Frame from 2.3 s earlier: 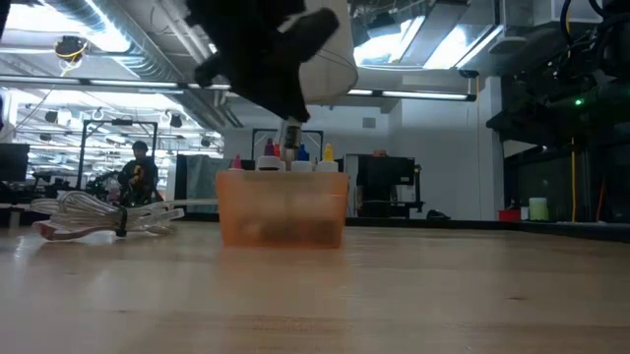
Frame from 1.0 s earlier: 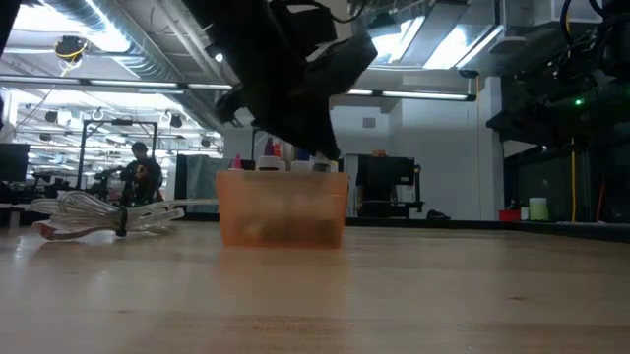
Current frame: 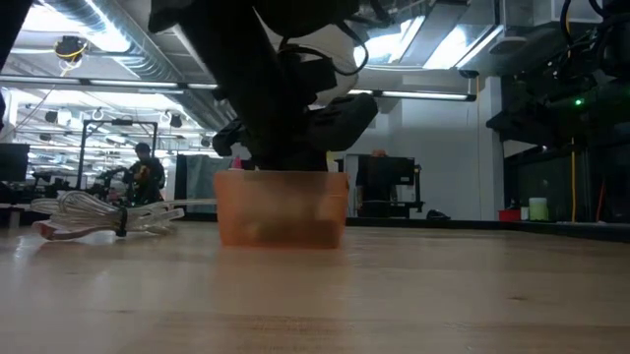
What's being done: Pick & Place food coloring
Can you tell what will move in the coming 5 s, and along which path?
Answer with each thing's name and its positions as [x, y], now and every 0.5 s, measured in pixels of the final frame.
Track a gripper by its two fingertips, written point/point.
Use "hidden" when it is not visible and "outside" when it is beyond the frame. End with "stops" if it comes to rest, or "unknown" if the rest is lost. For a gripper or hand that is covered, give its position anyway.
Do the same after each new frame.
robot's left gripper: [319, 192]/[327, 193] [316, 192]/[331, 192] [322, 136]/[338, 130] [216, 126]/[228, 104] [166, 135]/[176, 122] [209, 151]/[220, 147] [211, 167]/[222, 165] [215, 164]/[226, 164] [219, 175]/[231, 174] [231, 174]/[244, 174] [231, 173]/[244, 173]

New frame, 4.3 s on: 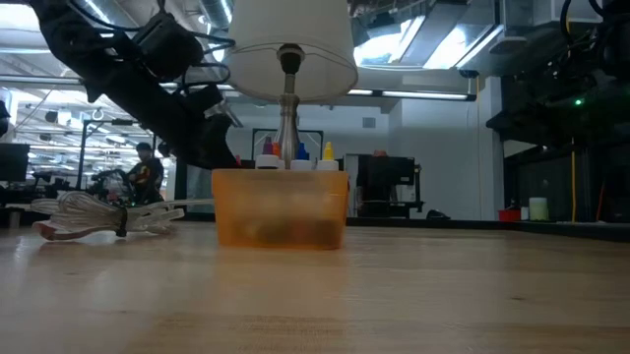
pink-capped food coloring bottle: [236, 194] [236, 194] [236, 194] [236, 194] [235, 188] [231, 161] [230, 136] [246, 121] [261, 106] [276, 108] [290, 135]
robot's left gripper: [228, 171]/[240, 171] [232, 173]/[244, 173] [231, 175]/[244, 175] [236, 175]/[248, 175] [239, 178]/[247, 177] [241, 158]/[247, 157] [224, 117]/[229, 114] [215, 82]/[219, 77] [229, 77]/[234, 69] [300, 71]/[312, 63] [303, 105]/[315, 101]

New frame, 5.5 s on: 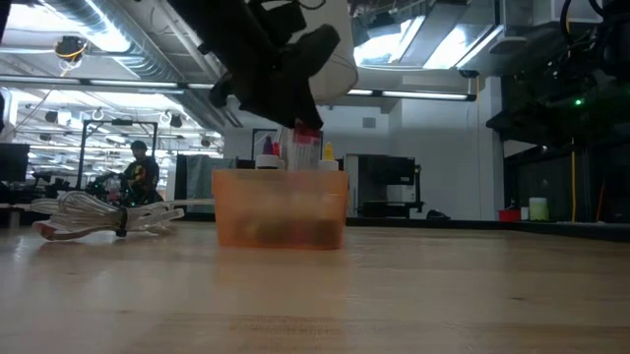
pink-capped food coloring bottle: [304, 162] [307, 183] [306, 192] stops
robot's left gripper: [305, 125]/[318, 123] [308, 146]/[321, 145] [308, 157]/[321, 156] [303, 165]/[323, 164] [313, 132]/[338, 128] [298, 88]/[328, 71] [233, 71]/[238, 31] [174, 69]/[153, 25] [153, 49]/[110, 8] [147, 98]/[101, 59] [168, 94]/[154, 64]

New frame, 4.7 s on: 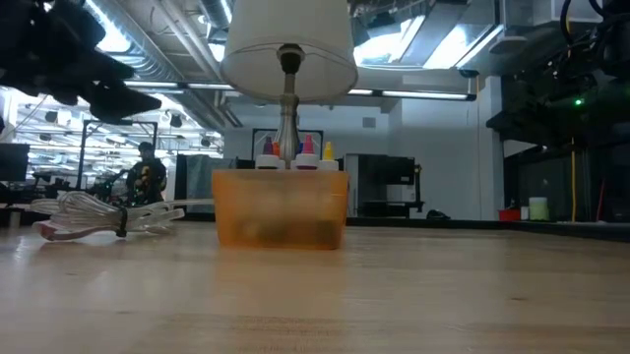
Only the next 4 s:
robot's left gripper: [160, 102]/[133, 73] [170, 86]/[151, 55] [169, 79]/[148, 60] stops

